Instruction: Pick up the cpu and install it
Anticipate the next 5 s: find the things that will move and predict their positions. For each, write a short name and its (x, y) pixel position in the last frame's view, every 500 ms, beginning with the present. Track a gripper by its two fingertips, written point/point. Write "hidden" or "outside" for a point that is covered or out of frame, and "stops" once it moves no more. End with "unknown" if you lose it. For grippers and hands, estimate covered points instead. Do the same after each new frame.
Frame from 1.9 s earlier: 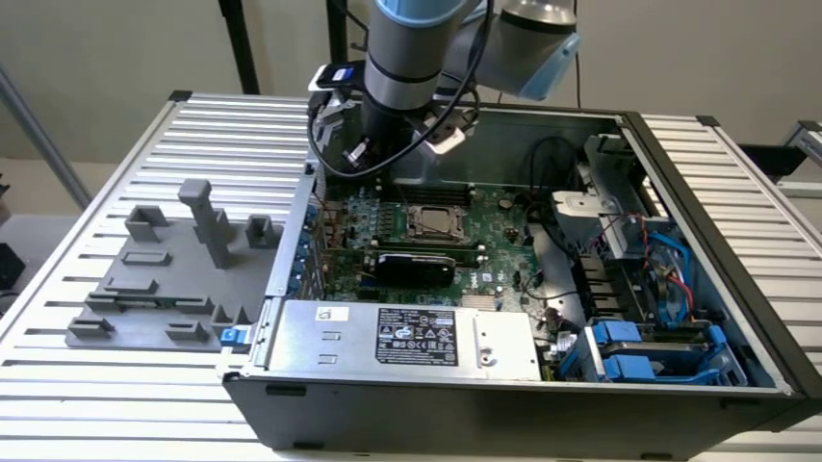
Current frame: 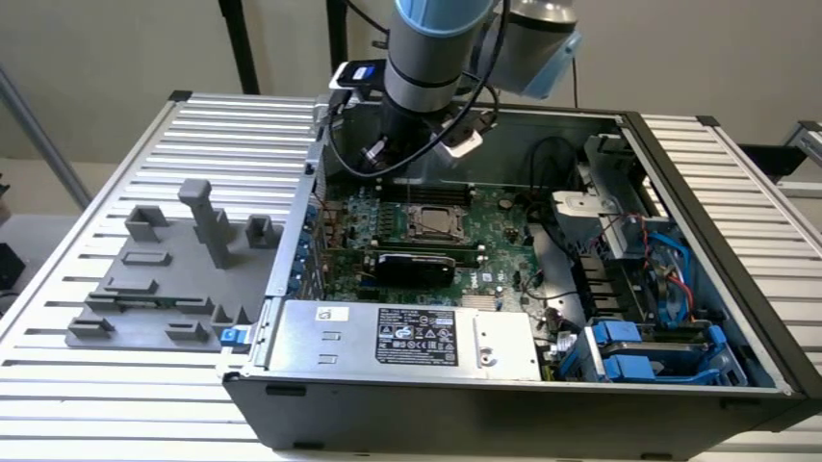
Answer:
thin metal CPU socket lever: (407, 191) (417, 192) (422, 193) (424, 194) (425, 195) stops
gripper: (399, 170)/(399, 170) (411, 169)/(411, 169) (420, 169)/(420, 169) (420, 173)/(420, 173) (419, 178)/(420, 177) (419, 183)/(420, 182) (419, 188)/(419, 187) (418, 192)/(419, 192) stops

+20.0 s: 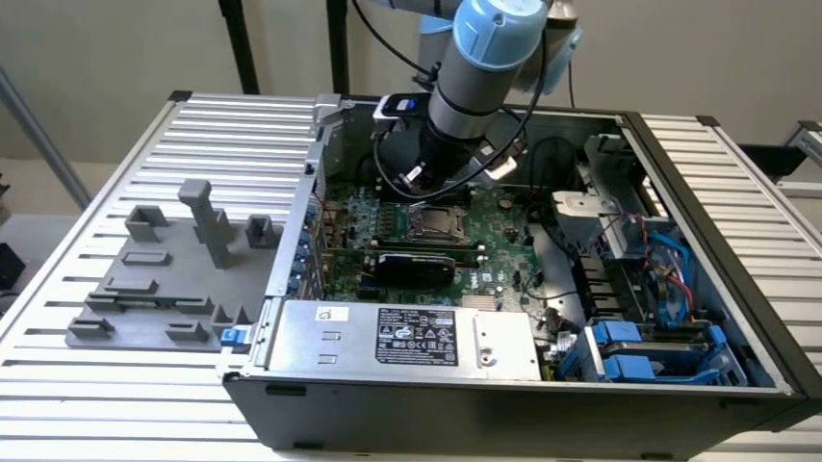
gripper: (426, 196)/(426, 196) (428, 197)/(429, 197) (430, 199)/(430, 198) (432, 200)/(433, 200) (435, 201)/(435, 200) (437, 201)/(438, 201) (440, 201)/(440, 201) stops

